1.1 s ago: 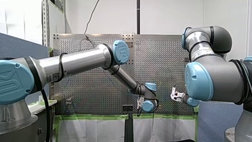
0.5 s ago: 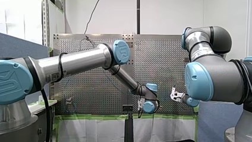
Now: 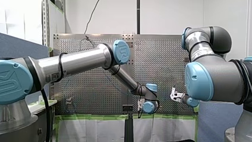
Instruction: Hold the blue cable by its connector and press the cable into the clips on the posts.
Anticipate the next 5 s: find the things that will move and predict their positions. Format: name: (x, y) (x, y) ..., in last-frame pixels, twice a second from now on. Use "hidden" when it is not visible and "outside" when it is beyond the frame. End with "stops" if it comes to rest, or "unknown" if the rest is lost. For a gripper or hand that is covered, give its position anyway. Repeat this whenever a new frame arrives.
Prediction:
robot's left gripper: (157, 103) (157, 103) (159, 101) (162, 93) (155, 83) (147, 77) (144, 72) (141, 68) (138, 61) (134, 57) (128, 61)
robot's right gripper: (176, 95) (176, 95) (176, 95) (176, 95) (176, 95) (174, 95) (173, 95) (173, 95) stops

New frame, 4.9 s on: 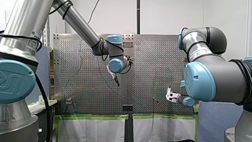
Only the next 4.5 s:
blue cable: (100, 68) (100, 68) (100, 68) (100, 68) (101, 68) (105, 66) (107, 65) stops
robot's left gripper: (128, 60) (123, 69) (118, 76) (116, 80) (108, 88) (101, 94) stops
robot's right gripper: (171, 95) (171, 95) (172, 95) (172, 95) (174, 90) (171, 81) (168, 71) stops

